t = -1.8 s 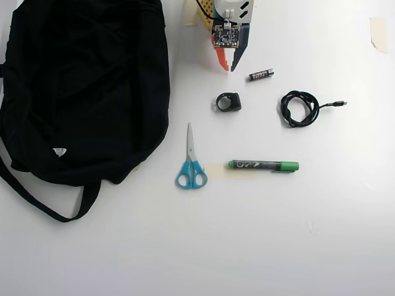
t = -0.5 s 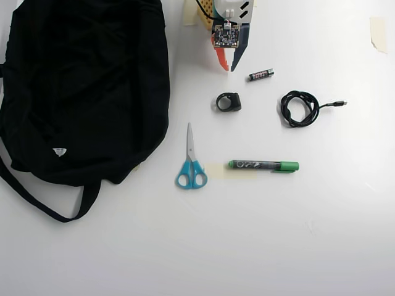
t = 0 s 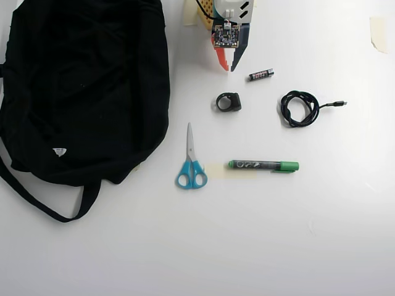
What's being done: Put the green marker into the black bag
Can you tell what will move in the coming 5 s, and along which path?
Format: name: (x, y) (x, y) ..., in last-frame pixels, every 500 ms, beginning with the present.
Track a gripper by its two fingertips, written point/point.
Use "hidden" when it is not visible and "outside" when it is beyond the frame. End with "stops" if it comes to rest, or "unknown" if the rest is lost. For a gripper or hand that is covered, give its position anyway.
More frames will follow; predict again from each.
gripper: (231, 71)/(231, 71) (232, 74)/(232, 74) (237, 84)/(237, 84) (251, 105)/(251, 105) (262, 143)/(262, 143) (268, 182)/(268, 182) (272, 183)/(272, 183) (266, 184)/(266, 184) (257, 160)/(257, 161) (250, 132)/(250, 132) (250, 128)/(250, 128)

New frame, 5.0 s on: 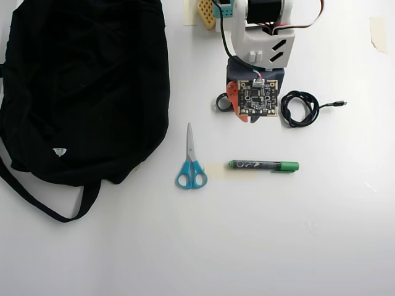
gripper: (250, 128)/(250, 128) (257, 127)/(257, 127) (263, 126)/(263, 126) (261, 123)/(261, 123) (280, 125)/(280, 125) (263, 147)/(263, 147) (257, 148)/(257, 148) (250, 159)/(250, 159) (249, 164)/(249, 164) (248, 161)/(248, 161) (258, 161)/(258, 161)

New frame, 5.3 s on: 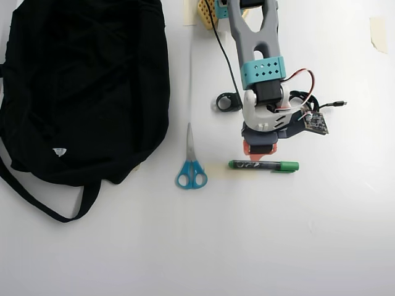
gripper: (259, 164)/(259, 164) (260, 172)/(260, 172) (259, 165)/(259, 166) (263, 168)/(263, 172) (261, 164)/(262, 171) (261, 160)/(262, 181) (260, 157)/(260, 178) (260, 161)/(261, 182) (259, 160)/(260, 181) (258, 159)/(258, 180) (257, 158)/(257, 179)

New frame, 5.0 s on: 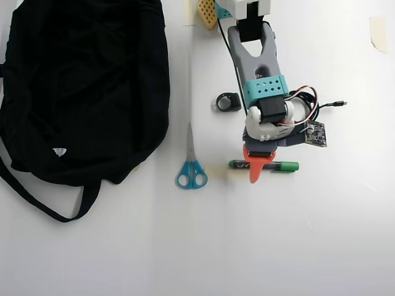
gripper: (257, 158)/(257, 179) (255, 161)/(254, 182) (255, 161)/(255, 182) (256, 161)/(256, 183) (255, 163)/(256, 184) (255, 163)/(256, 189) (254, 160)/(254, 183) (253, 158)/(253, 181) (253, 158)/(253, 172) (253, 157)/(253, 171) (254, 161)/(254, 168)

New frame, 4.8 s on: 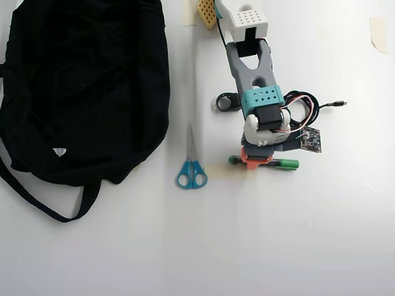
gripper: (254, 159)/(254, 169) (254, 164)/(254, 171) (254, 164)/(254, 170) (254, 162)/(253, 168) (253, 161)/(253, 167) (253, 161)/(253, 165) (253, 161)/(253, 165) (253, 161)/(253, 164) (253, 161)/(253, 164) (253, 159)/(253, 163) (255, 156)/(255, 160)

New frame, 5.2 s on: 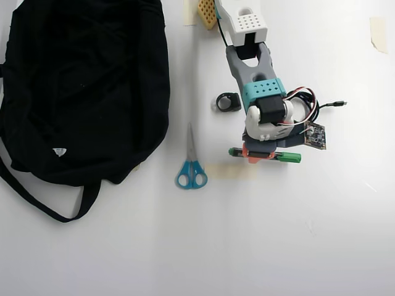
green marker: (265, 155) (269, 157) (270, 159) (259, 168) (248, 168) (247, 168) (248, 167) (248, 166) (244, 160) (227, 149) (207, 139)
gripper: (256, 157)/(256, 161) (259, 160)/(259, 163) (260, 160)/(260, 164) (254, 163)/(252, 166) (247, 164)/(245, 167) (250, 165)/(248, 168) (251, 165)/(248, 168) (253, 167)/(249, 169) (251, 162)/(248, 164) (236, 149)/(232, 151) (210, 140)/(207, 142)

